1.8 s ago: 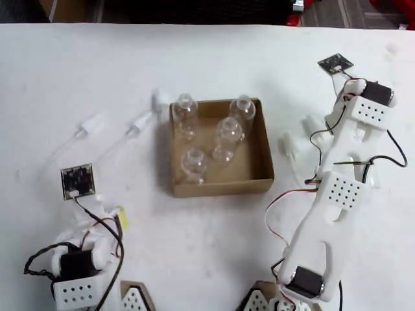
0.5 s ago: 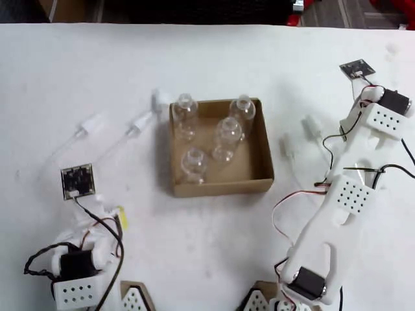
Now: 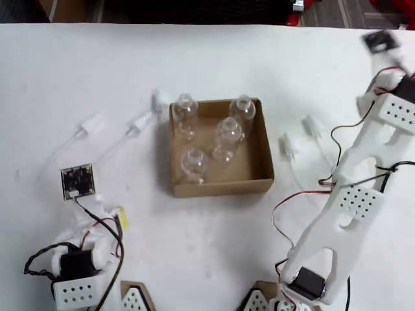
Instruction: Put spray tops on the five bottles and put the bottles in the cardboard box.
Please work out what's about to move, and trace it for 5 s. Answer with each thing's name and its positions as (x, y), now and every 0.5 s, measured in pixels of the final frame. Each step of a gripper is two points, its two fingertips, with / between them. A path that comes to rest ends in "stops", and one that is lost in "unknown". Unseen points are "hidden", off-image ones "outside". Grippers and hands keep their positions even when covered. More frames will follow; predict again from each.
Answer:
clear plastic bottle: hidden hidden hidden hidden (259, 139) (259, 147) (259, 155) (256, 158) (254, 160) stops
right gripper: (362, 107)/(379, 114) (360, 97)/(378, 102) (323, 101)/(341, 105) (287, 105)/(303, 107) (258, 110)/(274, 111) (261, 120)/(277, 121) (264, 130)/(280, 131) (258, 136)/(274, 135) (257, 136)/(276, 135) (261, 132)/(285, 132) (272, 133)/(299, 135)

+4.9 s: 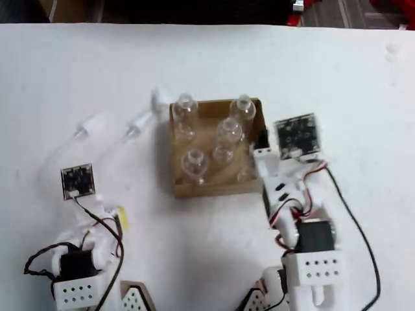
left gripper: (112, 228)/(124, 227) (82, 200)/(101, 194) (66, 178)/(87, 175) (73, 159)/(94, 167) (95, 119)/(121, 130) (75, 109)/(99, 121) (81, 116)/(102, 128) (82, 122)/(101, 134) (84, 125)/(97, 134) (77, 116)/(90, 124) (76, 110)/(90, 117)
right gripper: (265, 129)/(292, 130) (299, 151)/(327, 156) (320, 165)/(349, 172) (320, 164)/(349, 172) (320, 164)/(348, 172) (321, 162)/(348, 172) (319, 162)/(345, 171) (309, 162)/(333, 167) stops

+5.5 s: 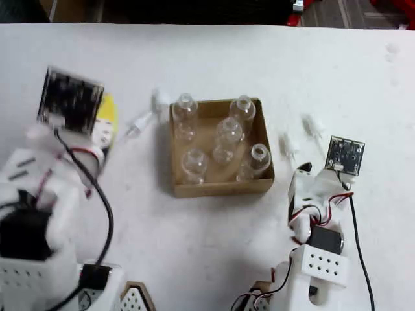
white spray top with tube: hidden hidden hidden (200, 33) (204, 38) (200, 47) (192, 63) (186, 78) (187, 90) (186, 105) (186, 105)
left gripper: (91, 93)/(109, 95) (131, 62)/(150, 65) (172, 30)/(190, 35) (198, 14)/(217, 21) (202, 20)/(220, 27) (198, 30)/(215, 37) (189, 47)/(205, 52) (182, 63)/(198, 67) (183, 71)/(199, 75) (183, 71)/(201, 74) (132, 73)/(156, 76)

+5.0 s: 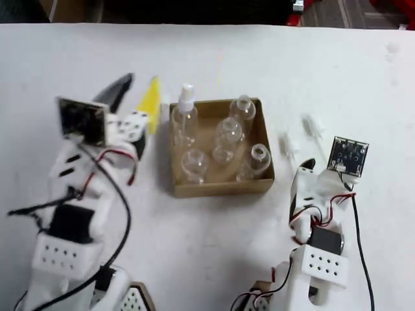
white spray top with tube: hidden hidden hidden (132, 132) hidden hidden hidden hidden hidden (126, 92) (152, 75)
left gripper: (132, 73)/(156, 76) (111, 84)/(137, 87) (89, 96)/(117, 98) (85, 104)/(112, 108) (106, 109)/(128, 115) (126, 114)/(144, 122) (130, 105)/(145, 114) (109, 76)/(122, 82) (93, 67)/(109, 70) (108, 72)/(128, 75) (146, 60)/(167, 65)

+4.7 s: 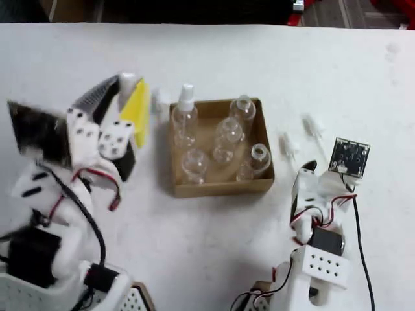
white spray top with tube: (126, 92) (159, 78) (176, 87) (193, 95) (200, 93) (200, 121) (197, 134) (197, 150) stops
left gripper: (121, 75)/(143, 78) (153, 63)/(174, 68) (170, 71)/(191, 76) (188, 80)/(208, 85) (196, 78)/(215, 84) (196, 108)/(213, 112) (193, 122)/(210, 126) (186, 119)/(203, 124) (133, 113)/(153, 115) (86, 104)/(116, 102) (108, 79)/(139, 79)

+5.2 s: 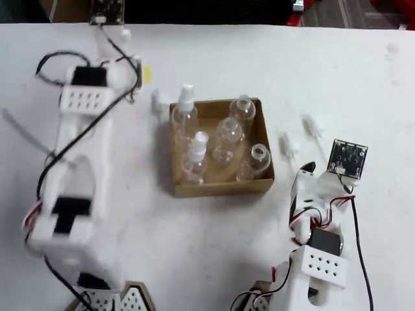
white spray top with tube: (161, 109) (161, 109) (161, 109) (159, 112) (155, 122) (151, 138) (146, 154) (148, 155) (147, 157) (147, 146) (137, 120)
left gripper: (117, 69)/(148, 70) (131, 76)/(159, 78) (149, 89)/(174, 91) (149, 95)/(165, 98) (147, 106)/(160, 109) (145, 120)/(159, 123) (143, 134)/(157, 137) (142, 134)/(156, 137) (144, 139)/(160, 143) (143, 144)/(154, 147) (141, 104)/(154, 107)

